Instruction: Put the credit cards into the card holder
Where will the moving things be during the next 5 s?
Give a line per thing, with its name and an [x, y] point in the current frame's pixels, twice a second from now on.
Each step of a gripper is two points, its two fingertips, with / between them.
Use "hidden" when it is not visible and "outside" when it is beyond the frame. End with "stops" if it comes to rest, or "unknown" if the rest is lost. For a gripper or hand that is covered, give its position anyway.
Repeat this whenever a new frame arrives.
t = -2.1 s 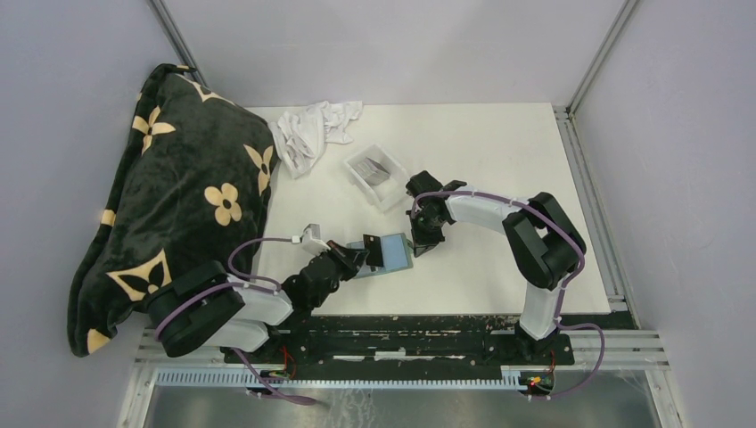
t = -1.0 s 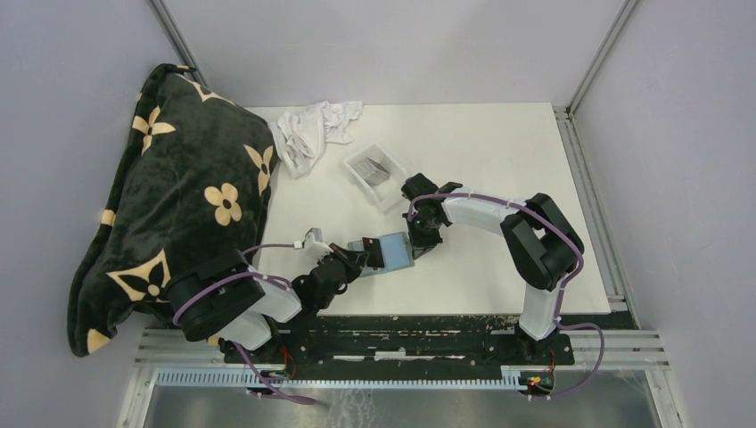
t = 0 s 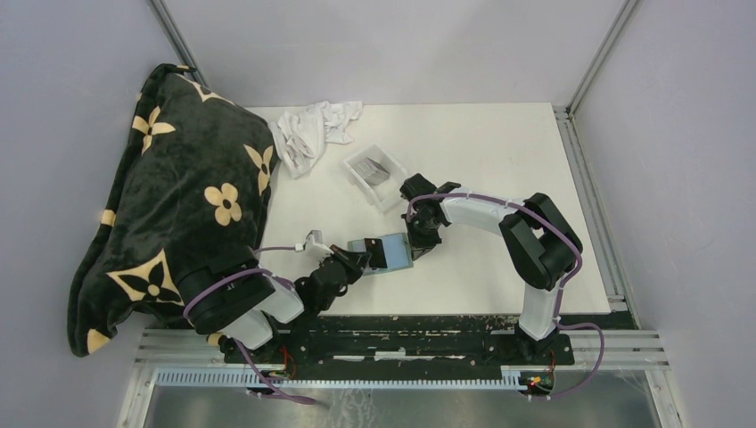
black credit card: [374, 253] [376, 253] [378, 253] [380, 253] [387, 253] [393, 252] [389, 255] [385, 258] stops
robot's left gripper: [370, 252]/[370, 252] [371, 253]/[371, 253] [372, 253]/[372, 253] [374, 253]/[374, 253] [384, 253]/[384, 253] [390, 256]/[397, 251] [368, 262]/[385, 255] [353, 226]/[380, 218] [330, 206]/[356, 194] [335, 204]/[359, 193] [339, 196]/[362, 185]
robot's right gripper: [413, 257]/[413, 257] [413, 258]/[413, 258] [413, 258]/[413, 258] [413, 258]/[413, 258] [413, 258]/[413, 258] [413, 259]/[413, 259] [411, 256]/[413, 256] [389, 208]/[405, 203] [367, 170]/[385, 164] [364, 162]/[381, 157] [360, 162]/[373, 159]

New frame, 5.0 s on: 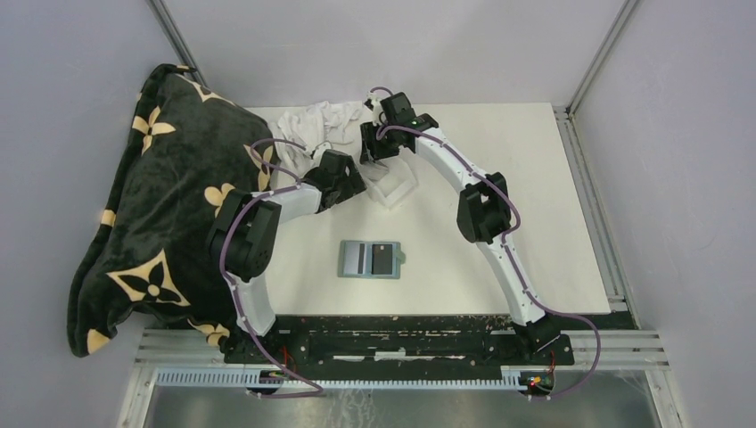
black credit card: hidden hidden [377, 158] [382, 156] [396, 168] [397, 205] [389, 228] [381, 227] [379, 218] [378, 202] [377, 202]
robot's left gripper: [339, 196]/[362, 185] [338, 193]/[361, 181] [339, 193]/[361, 181] [337, 195]/[360, 183] [336, 178]/[359, 166] [368, 203]/[383, 198] [380, 216]/[384, 215] [382, 220]/[382, 220] [381, 207]/[381, 207] [377, 198]/[377, 198] [379, 195]/[379, 195]
robot's right gripper: [361, 162]/[372, 159] [364, 157]/[371, 156] [368, 155]/[371, 154] [380, 149]/[380, 149] [398, 150]/[398, 150] [402, 202]/[402, 202] [392, 212]/[392, 212] [387, 211]/[387, 211] [389, 207]/[396, 209] [385, 202]/[389, 204] [382, 202]/[383, 203]

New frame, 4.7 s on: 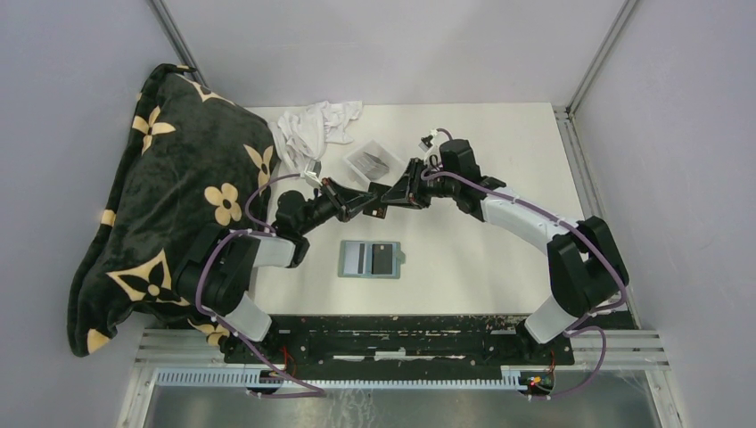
black credit card: [377, 201] [378, 202] [377, 220] [381, 249] [388, 256] [395, 255] [402, 254] stops
robot's left gripper: [377, 195]/[377, 195] [379, 197]/[379, 194] [357, 216]/[363, 210] [339, 249]/[345, 246] [338, 259]/[343, 257] stops
robot's right gripper: [382, 200]/[386, 202] [382, 201]/[382, 201] [384, 219]/[384, 219] [379, 248]/[379, 248] [394, 250]/[394, 250] [398, 249]/[398, 249] [403, 250]/[403, 250] stops

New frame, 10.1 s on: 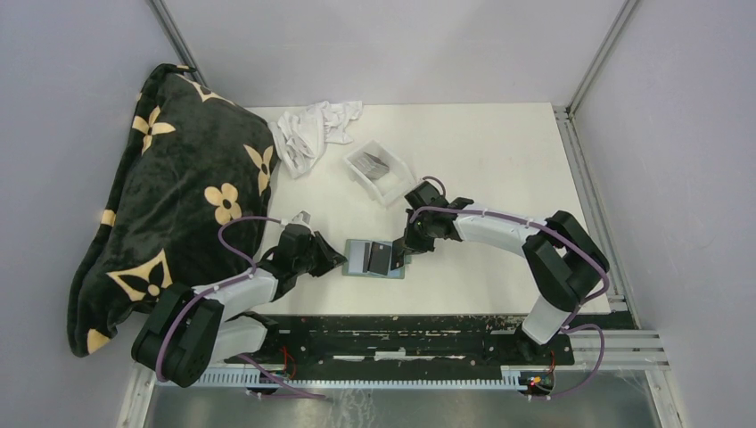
black credit card: [380, 259] [383, 259] [382, 259] [375, 258] [369, 257] stops
black credit card: [398, 254] [402, 254] [400, 257] [394, 255] [385, 249] [377, 244] [378, 248] [380, 252] stops
robot's right gripper: [401, 253]/[401, 253] [405, 252]/[405, 252] [405, 256]/[405, 256] [399, 255]/[399, 255] [393, 241]/[393, 241] [379, 241]/[379, 241] [380, 245]/[380, 245] [383, 249]/[383, 249] [383, 255]/[383, 255] stops

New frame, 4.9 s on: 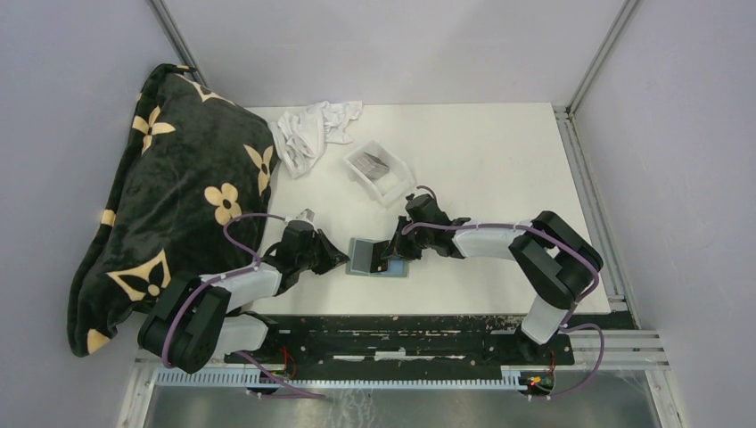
robot's right gripper: [383, 257]/[383, 257] [382, 258]/[382, 258] [377, 258]/[377, 258] [369, 259]/[379, 261] [371, 263]/[386, 265] [370, 266]/[385, 266] [371, 267]/[386, 266] [375, 260]/[392, 258] [400, 261]/[425, 256] [408, 277]/[433, 277] [399, 263]/[417, 269]

